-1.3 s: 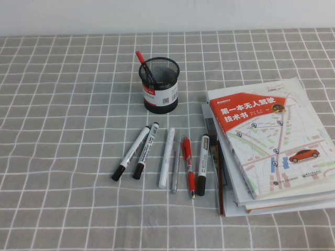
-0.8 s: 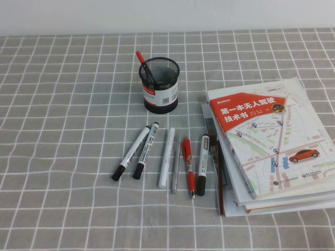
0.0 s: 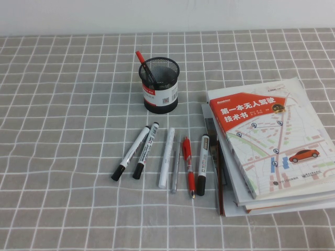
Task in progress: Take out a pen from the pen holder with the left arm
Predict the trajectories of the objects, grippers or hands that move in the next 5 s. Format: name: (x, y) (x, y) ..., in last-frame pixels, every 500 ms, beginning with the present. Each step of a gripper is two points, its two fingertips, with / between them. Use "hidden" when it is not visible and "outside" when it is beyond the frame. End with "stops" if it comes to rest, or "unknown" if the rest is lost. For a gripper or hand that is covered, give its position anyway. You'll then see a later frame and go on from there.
red and black pen: (150, 76) (150, 76) (150, 76) (150, 76) (151, 76) (155, 62) (152, 12) (155, 71) (149, 116) (151, 133) (157, 146)
black robot gripper: outside (88, 89)/(84, 64) (131, 49)/(119, 33) (147, 49)/(134, 36) (155, 55)/(145, 47) (156, 42)/(149, 36) outside (159, 68)/(155, 62) (152, 82)/(148, 76) (155, 100)/(151, 94) (160, 113)/(157, 107)

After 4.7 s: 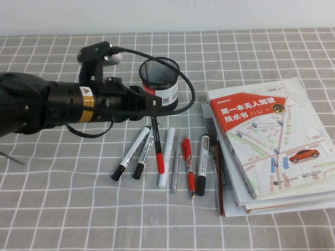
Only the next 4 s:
red and black pen: (157, 139) (157, 150) (156, 154) stops
black robot gripper: (160, 106)/(157, 100) (161, 117)/(157, 112) (161, 122)/(157, 112) (158, 117)/(151, 104) (143, 109)/(144, 88) (93, 183)/(109, 127) (50, 206)/(64, 129) outside outside

